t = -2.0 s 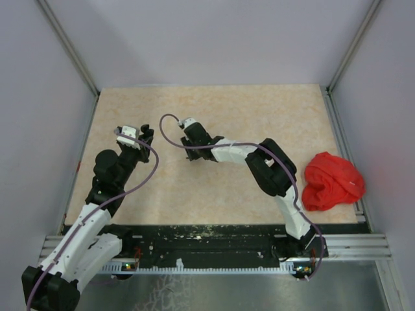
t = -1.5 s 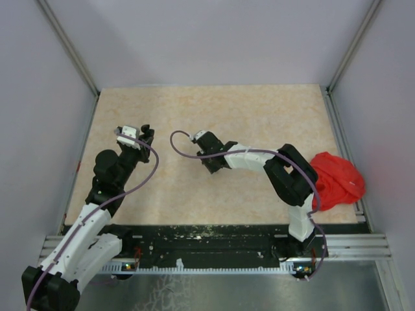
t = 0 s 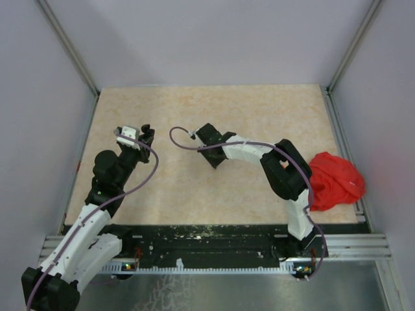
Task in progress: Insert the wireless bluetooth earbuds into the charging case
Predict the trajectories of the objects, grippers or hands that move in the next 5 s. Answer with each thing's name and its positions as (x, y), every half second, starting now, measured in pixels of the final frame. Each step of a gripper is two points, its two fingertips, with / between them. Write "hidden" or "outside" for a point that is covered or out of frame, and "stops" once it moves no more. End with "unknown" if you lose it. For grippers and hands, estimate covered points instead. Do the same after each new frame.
black round charging case: (147, 130) (148, 130) (148, 130) (152, 132) (155, 133) (159, 134) (168, 136) (175, 137) (182, 138) stops
small black earbud: hidden (240, 175) (239, 177) (239, 177) (241, 178) (240, 176) (233, 163) hidden hidden hidden hidden
robot's left gripper: (148, 135)/(152, 136) (148, 135)/(152, 136) (148, 135)/(152, 136) (152, 136)/(156, 138) (155, 137)/(158, 139) (159, 139)/(163, 141) (170, 142)/(173, 144) (185, 145)/(188, 147) (187, 142)/(190, 145) stops
robot's right gripper: (214, 164)/(216, 162) (238, 174)/(241, 171) (234, 173)/(240, 169) (236, 173)/(242, 170) (236, 177)/(240, 175) (238, 176)/(240, 175) (226, 152)/(229, 150) (206, 134)/(209, 132) (193, 128)/(196, 126) (189, 131)/(191, 129) (187, 134)/(189, 132)

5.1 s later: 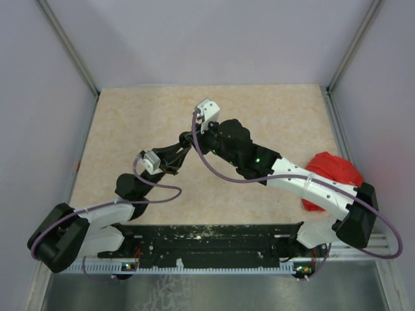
black round charging case: (185, 139) (185, 139) (184, 139) (184, 140) (184, 142) (185, 144) (187, 147) (192, 153) (197, 158) (200, 162) (200, 162)
robot's left gripper: (187, 142)/(190, 145) (187, 142)/(190, 145) (187, 141)/(190, 144) (187, 143)/(190, 145) (186, 146)/(189, 149) (187, 148)/(190, 151) (188, 150)/(191, 153) (190, 155)/(192, 158) (197, 161)/(198, 166) (199, 164)/(200, 168) (198, 160)/(199, 164)
robot's right gripper: (187, 135)/(189, 132) (186, 136)/(189, 134) (185, 141)/(191, 136) (184, 142)/(194, 134) (191, 143)/(201, 134) (188, 148)/(198, 139) (198, 144)/(208, 135) (209, 144)/(219, 132) (200, 164)/(203, 151) (199, 169)/(199, 157) (204, 167)/(204, 153)

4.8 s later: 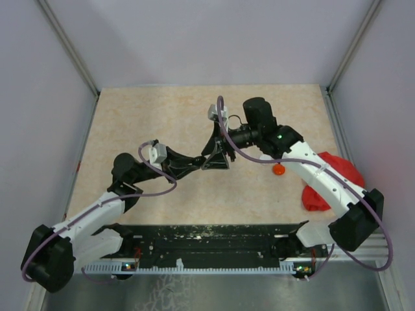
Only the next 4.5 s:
black round charging case: (200, 161) (201, 163) (203, 165) (204, 167) (211, 160) (244, 163) (264, 170) (267, 172) stops
robot's left gripper: (198, 160)/(199, 165) (199, 162)/(200, 166) (201, 167)/(201, 171) (201, 167)/(201, 171) (192, 151)/(196, 162) (162, 136)/(176, 145) (145, 132)/(167, 138) (136, 131)/(158, 133) (121, 131)/(145, 133) (112, 137)/(136, 138)
robot's right gripper: (201, 167)/(201, 155) (207, 170)/(208, 156) (202, 174)/(202, 164) (202, 173)/(203, 168) (209, 160)/(211, 156) (242, 165)/(245, 164) (262, 171)/(265, 173) (263, 172)/(271, 177) (270, 153)/(288, 160) (292, 145)/(317, 149)

